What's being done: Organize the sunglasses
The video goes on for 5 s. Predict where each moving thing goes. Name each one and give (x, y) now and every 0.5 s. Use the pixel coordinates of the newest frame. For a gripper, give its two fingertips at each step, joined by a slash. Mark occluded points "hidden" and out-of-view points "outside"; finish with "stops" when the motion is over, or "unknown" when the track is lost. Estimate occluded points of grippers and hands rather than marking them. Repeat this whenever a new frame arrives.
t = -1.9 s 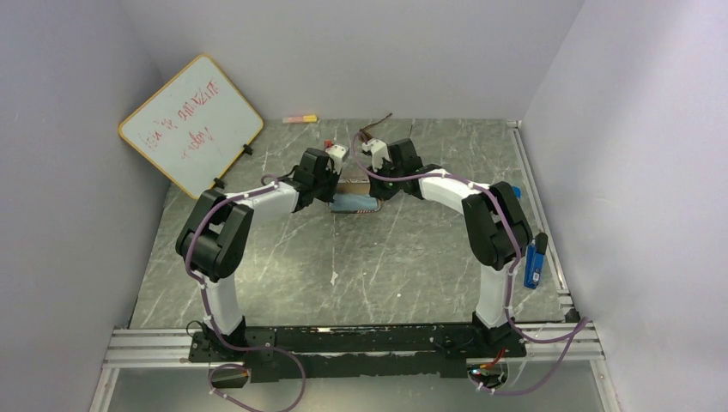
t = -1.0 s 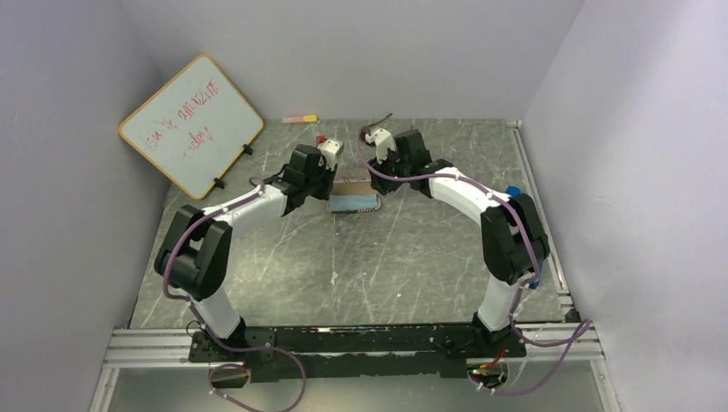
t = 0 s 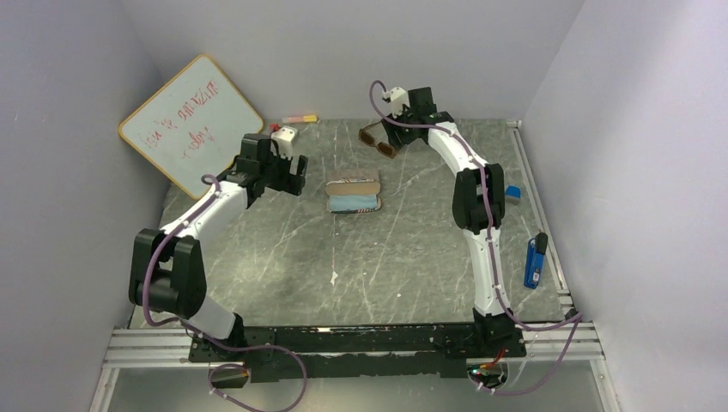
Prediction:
brown sunglasses: (379, 139) (379, 139) (379, 139) (380, 137) (387, 128) (386, 137) (370, 172) (357, 201) stops
robot's left gripper: (277, 173)/(304, 183) (275, 177)/(303, 186) (275, 177)/(302, 186) (274, 177)/(301, 186) (275, 177)/(302, 187) (278, 135)/(306, 150) (306, 135)/(332, 157) (328, 154)/(348, 181) (339, 171)/(354, 200) (284, 126)/(315, 145) (282, 144)/(311, 161)
robot's right gripper: (389, 143)/(401, 135) (383, 149)/(391, 143) (381, 152)/(388, 145) (382, 147)/(384, 145) (386, 149)/(386, 149) (388, 157)/(388, 157) (374, 211)/(374, 210) (368, 216)/(368, 216) (365, 220)/(365, 219) (365, 212)/(365, 212) (363, 211)/(363, 211)

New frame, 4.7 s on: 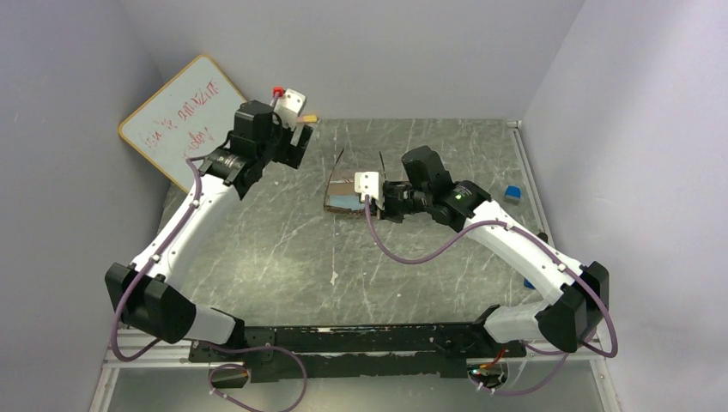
brown sunglasses: (354, 199) (353, 205) (351, 210) (354, 219) (354, 237) (352, 254) (347, 251) (346, 231) (347, 227) (362, 214) (382, 167)
robot's left gripper: (267, 131)/(300, 147) (305, 152)/(330, 173) (338, 173)/(355, 201) (339, 176)/(354, 204) (321, 116)/(349, 138) (347, 161)/(366, 186) (343, 176)/(360, 203) (344, 186)/(359, 213) (341, 182)/(359, 208) (284, 147)/(313, 163) (325, 147)/(344, 161)
robot's right gripper: (364, 211)/(364, 211) (363, 212)/(363, 211) (363, 218)/(363, 218) (365, 225)/(365, 225) (367, 269)/(367, 269) (364, 265)/(363, 265) (360, 252)/(360, 251) (359, 232)/(359, 232) (359, 225)/(359, 224) (376, 222)/(376, 222) (393, 167)/(394, 167)

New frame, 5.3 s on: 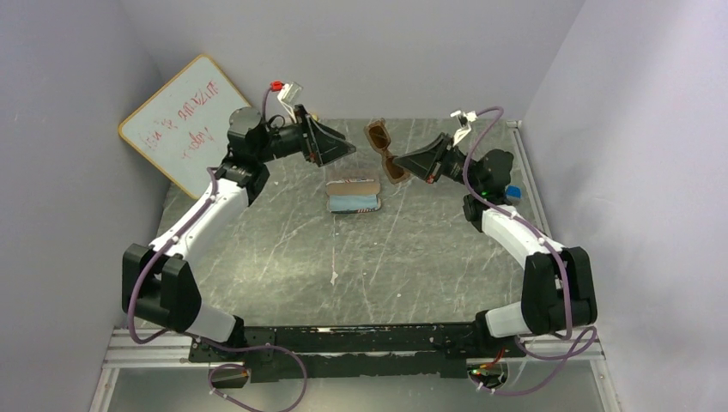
brown sunglasses: (386, 151) (381, 153) (377, 154) (375, 155) (371, 162) (365, 191) (361, 217) (361, 222) stops
robot's left gripper: (345, 138)/(355, 148) (362, 144)/(367, 151) (364, 143)/(367, 149) (367, 148)/(367, 148) (366, 156)/(366, 156) (361, 186)/(361, 186) (363, 216)/(363, 217) (365, 221)/(365, 221) stops
robot's right gripper: (394, 158)/(394, 158) (388, 158)/(388, 158) (385, 163)/(384, 162) (383, 164)/(383, 163) (392, 171)/(396, 157) (406, 181)/(410, 149) (393, 220)/(390, 201) (382, 224)/(381, 213) (383, 221)/(383, 210) (384, 221)/(384, 213) (382, 217)/(382, 216)

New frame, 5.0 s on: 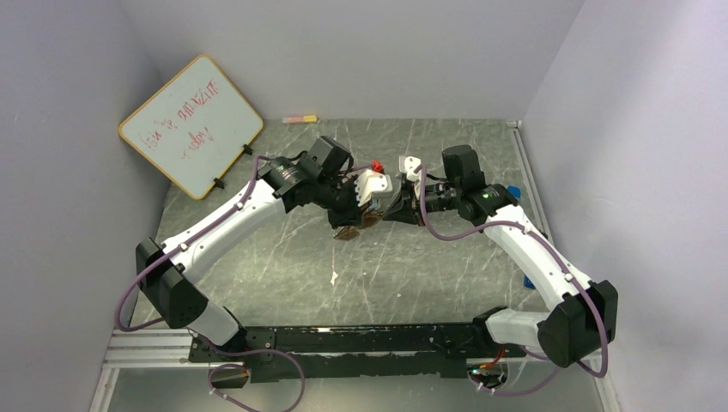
brown sunglasses: (357, 225) (356, 228) (361, 261) (363, 270) stops
robot's left gripper: (362, 224)/(363, 225) (361, 227)/(361, 227) (368, 264)/(368, 264) (374, 276)/(374, 277) (379, 273)/(378, 280) (389, 253)/(387, 276) (320, 179)/(334, 209) (289, 201)/(305, 226) (339, 232)/(338, 264) (353, 264)/(351, 276) (354, 267)/(353, 275)
robot's right gripper: (382, 217)/(382, 216) (394, 225)/(394, 203) (464, 203)/(474, 183) (465, 205)/(476, 183) (463, 209)/(474, 186) (462, 212)/(472, 187) (417, 227)/(420, 200) (387, 283)/(383, 255) (400, 251)/(404, 222) (409, 237)/(418, 208) (409, 237)/(418, 208)

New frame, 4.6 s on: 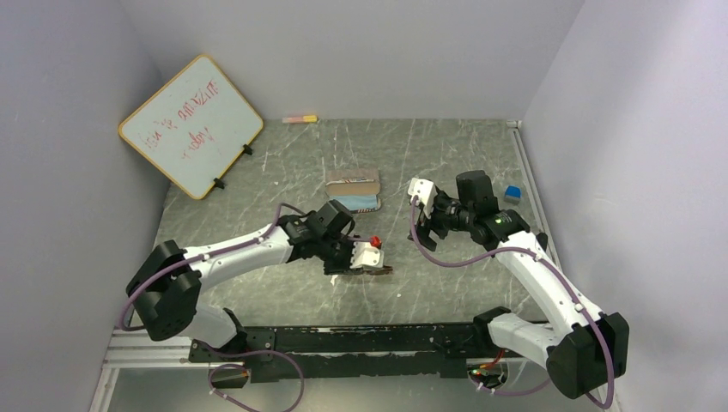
brown sunglasses: (365, 269) (365, 269) (365, 269) (366, 269) (364, 261) (359, 248) (359, 251) (358, 252) (358, 253) (358, 252) (356, 245)
robot's left gripper: (354, 265)/(353, 273) (355, 266)/(353, 274) (354, 268)/(353, 273) (353, 273)/(353, 273) (351, 250)/(351, 251) (347, 249)/(347, 249) (347, 252)/(347, 252) (347, 253)/(347, 253) (346, 252)/(346, 253) (346, 253)/(345, 253) (337, 224)/(336, 243)
robot's right gripper: (409, 236)/(418, 207) (409, 237)/(418, 208) (408, 237)/(418, 208) (408, 237)/(417, 209) (408, 239)/(415, 207) (390, 258)/(385, 224) (379, 267)/(372, 236) (371, 260)/(367, 239) stops

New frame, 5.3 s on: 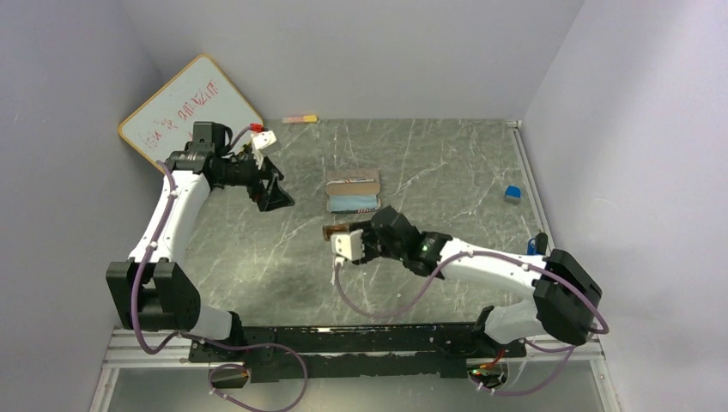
brown sunglasses: (350, 231) (354, 194) (356, 200) stops
robot's left gripper: (285, 179)/(295, 202) (280, 186)/(293, 206) (280, 185)/(293, 205) (278, 186)/(292, 206) (278, 186)/(292, 206) (281, 188)/(295, 206) (294, 191)/(310, 210) (302, 196)/(318, 211) stops
robot's right gripper: (363, 239)/(362, 223) (362, 202)/(362, 187) (366, 207)/(365, 192) (366, 210)/(365, 196) (364, 210)/(363, 195) (366, 205)/(367, 191) (364, 206)/(365, 192) (363, 207)/(364, 193) (363, 209)/(364, 196) (363, 211)/(363, 197) (363, 216)/(364, 196)

